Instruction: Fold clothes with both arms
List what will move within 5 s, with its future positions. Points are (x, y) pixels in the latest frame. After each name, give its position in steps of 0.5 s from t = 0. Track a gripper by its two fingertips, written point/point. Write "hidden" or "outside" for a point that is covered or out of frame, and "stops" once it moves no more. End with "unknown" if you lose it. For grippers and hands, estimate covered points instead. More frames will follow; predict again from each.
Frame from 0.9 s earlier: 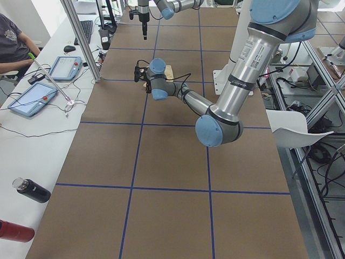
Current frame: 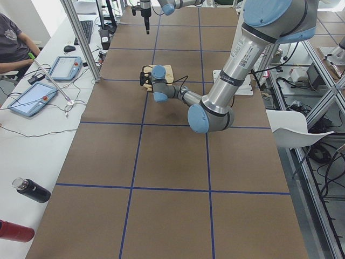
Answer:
pale yellow garment: (158, 77) (158, 77) (158, 77) (158, 77) (156, 82) (154, 85) stops
robot's left gripper: (153, 90)/(154, 82) (156, 89)/(156, 83) (156, 86)/(157, 83) (156, 84)/(156, 84) (150, 91)/(150, 91) (148, 95)/(148, 95) (137, 103)/(138, 92) (129, 132)/(134, 117) (120, 166)/(129, 150) (115, 190)/(128, 175) (116, 196)/(128, 181)
robot's right gripper: (148, 34)/(147, 28) (148, 35)/(147, 29) (149, 35)/(148, 29) (149, 36)/(148, 30) (150, 36)/(149, 30) (150, 37)/(149, 31) (149, 35)/(148, 29) (151, 26)/(150, 20) (156, 11)/(154, 5) (162, 5)/outside (164, 5)/outside

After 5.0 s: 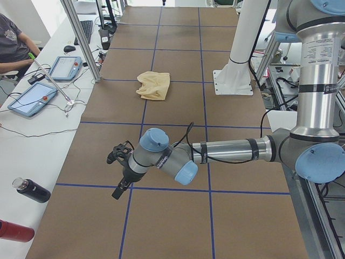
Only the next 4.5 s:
robot's left gripper: (115, 196)/(128, 181) (135, 181)/(143, 165) (158, 181)/(164, 163) (159, 181)/(165, 163) (157, 182)/(163, 164) (156, 183)/(162, 165) (157, 183)/(162, 165) stops
robot's right gripper: (164, 5)/outside (167, 6)/(164, 0) (168, 7)/(166, 2) (170, 7)/(168, 2) (174, 3)/outside stops

